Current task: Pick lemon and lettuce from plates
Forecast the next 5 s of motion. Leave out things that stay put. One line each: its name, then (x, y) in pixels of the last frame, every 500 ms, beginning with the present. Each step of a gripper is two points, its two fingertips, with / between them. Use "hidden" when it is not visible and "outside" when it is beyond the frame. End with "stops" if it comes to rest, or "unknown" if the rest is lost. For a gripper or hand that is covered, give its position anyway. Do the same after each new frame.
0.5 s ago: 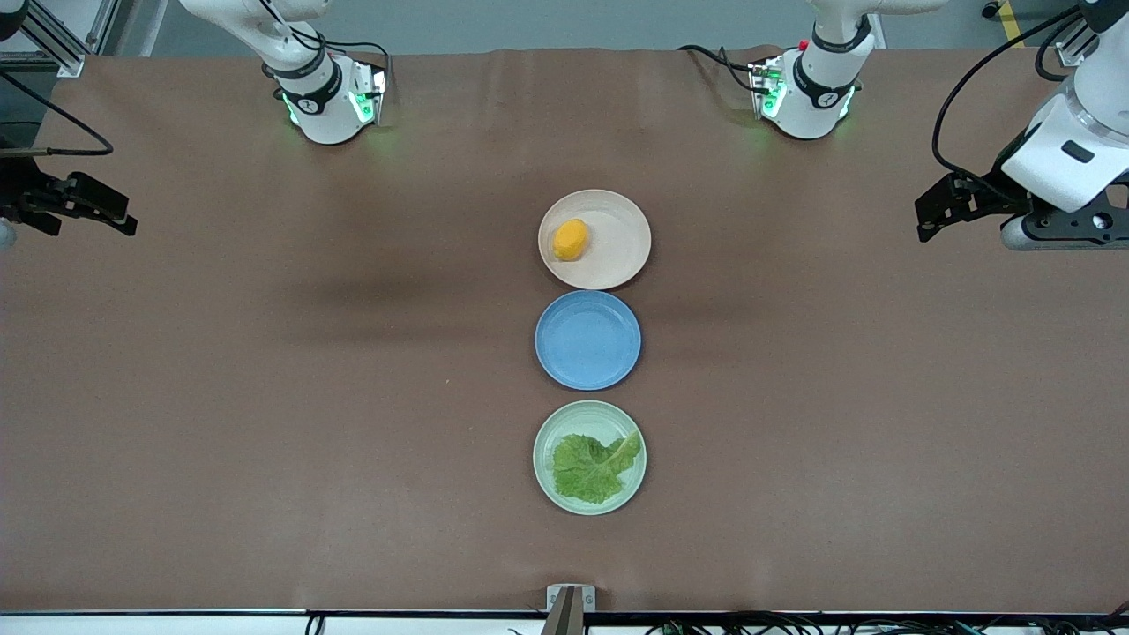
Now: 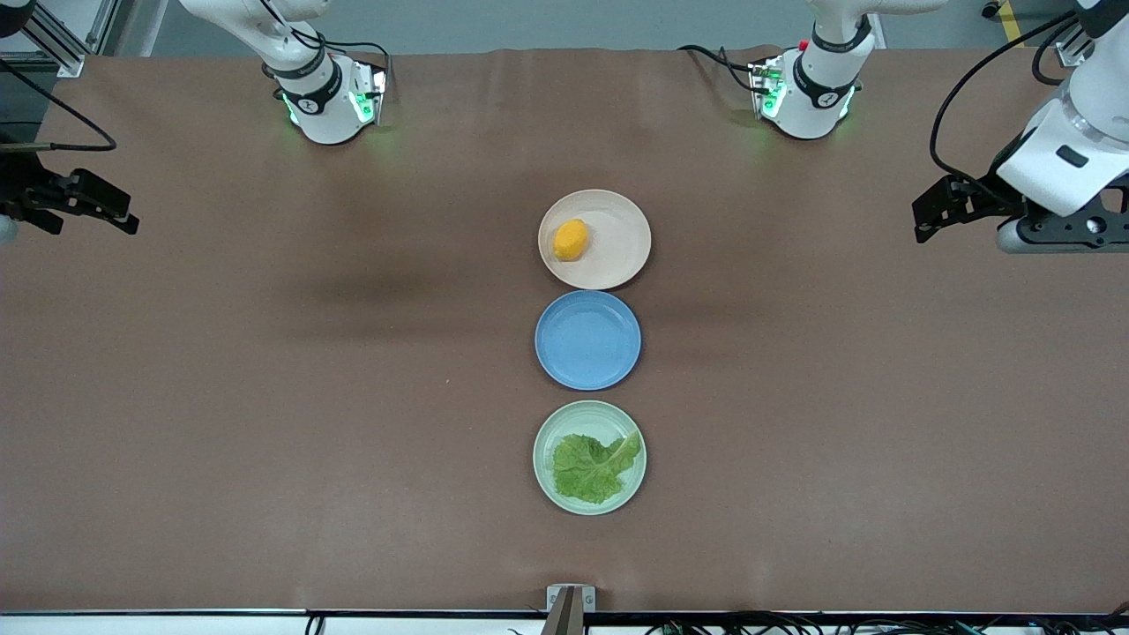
yellow lemon: (570, 240) (570, 240) (570, 240) (570, 240) (570, 240) (570, 240) (570, 240) (570, 240) (567, 246) (505, 283) (388, 332)
green lettuce leaf: (593, 467) (593, 467) (593, 467) (593, 467) (591, 468) (583, 472) (633, 476) (758, 416) (820, 402) (828, 399) (829, 399)
robot's left gripper: (921, 237)/(996, 237) (773, 345)/(838, 358) (647, 426)/(699, 448) (602, 438)/(646, 461) (595, 443)/(627, 462) (606, 457)/(611, 461) (658, 466)/(660, 467) (801, 380)/(803, 381) (845, 376)/(848, 376) (847, 394)/(874, 395) (914, 352)/(979, 350)
robot's right gripper: (64, 229)/(134, 228) (62, 227)/(132, 226) (66, 242)/(136, 242) (137, 273)/(197, 278) (305, 251)/(358, 271) (466, 234)/(510, 257) (538, 233)/(575, 256) (553, 230)/(589, 250) (556, 246)/(579, 260) (509, 271)/(536, 284) (364, 341)/(393, 348)

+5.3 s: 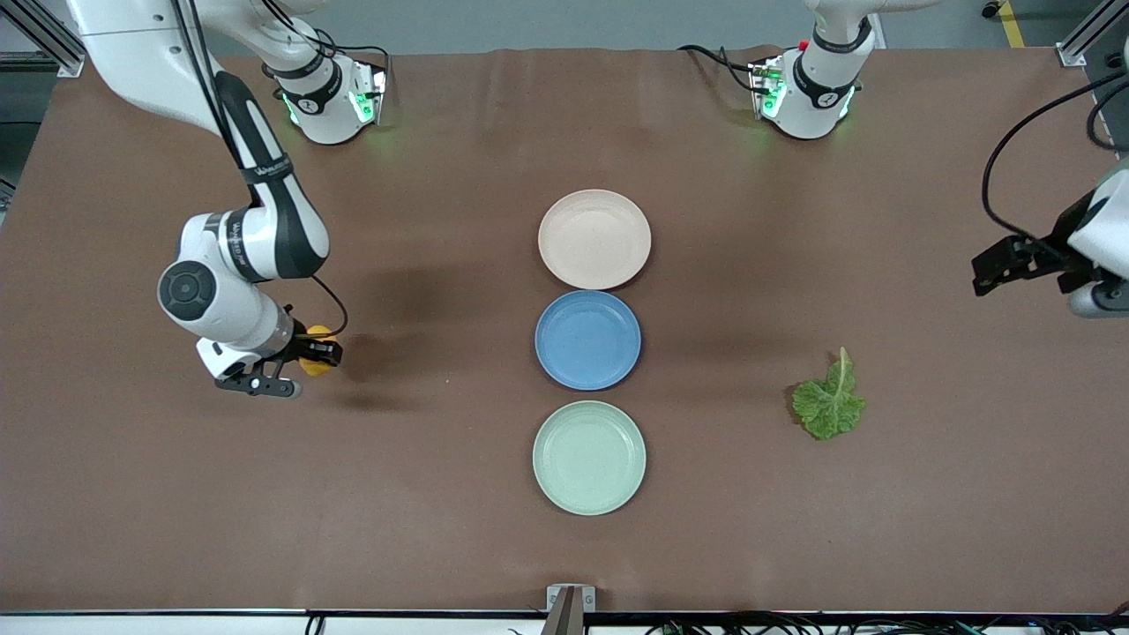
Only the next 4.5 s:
robot's left gripper: (980, 289)/(1057, 287) (977, 210)/(1055, 210) (963, 180)/(1041, 180) (959, 189)/(1037, 190) (961, 198)/(1039, 200) stops
robot's right gripper: (304, 357)/(333, 361) (286, 369)/(315, 371) (278, 373)/(319, 375) (227, 367)/(278, 368) (119, 321)/(183, 320) (104, 321)/(169, 320) (102, 304)/(167, 303) (92, 273)/(159, 272) (82, 257)/(149, 256) (84, 254)/(150, 252)

